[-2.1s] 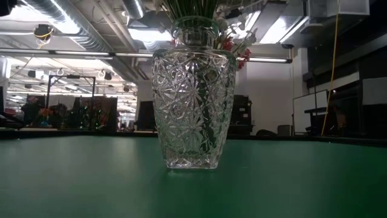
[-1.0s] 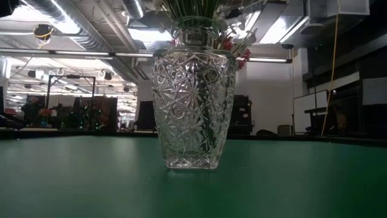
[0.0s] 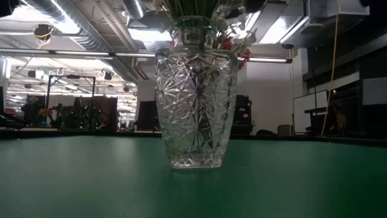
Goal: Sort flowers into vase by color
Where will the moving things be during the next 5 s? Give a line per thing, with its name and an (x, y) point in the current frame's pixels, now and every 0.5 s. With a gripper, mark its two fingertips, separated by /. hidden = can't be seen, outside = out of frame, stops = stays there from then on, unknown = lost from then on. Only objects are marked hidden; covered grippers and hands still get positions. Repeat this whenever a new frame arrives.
cut-glass vase with flowers: (196, 96) (201, 96) (206, 96) (207, 96) (208, 97) (221, 98) (234, 100) (244, 100) (247, 100) (250, 100) (250, 100)
robot's right gripper: outside outside outside outside outside outside outside/(232, 6) outside/(243, 3) outside outside outside

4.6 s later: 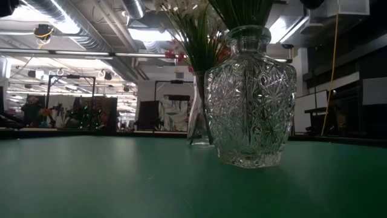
robot's left gripper: outside outside outside outside outside outside outside outside outside (41, 10)/outside (47, 10)/outside
robot's right gripper: outside outside outside outside outside outside outside/(328, 2) (339, 7)/(318, 24) (324, 33)/(309, 45) (323, 40)/(308, 51) (314, 47)/(303, 57)

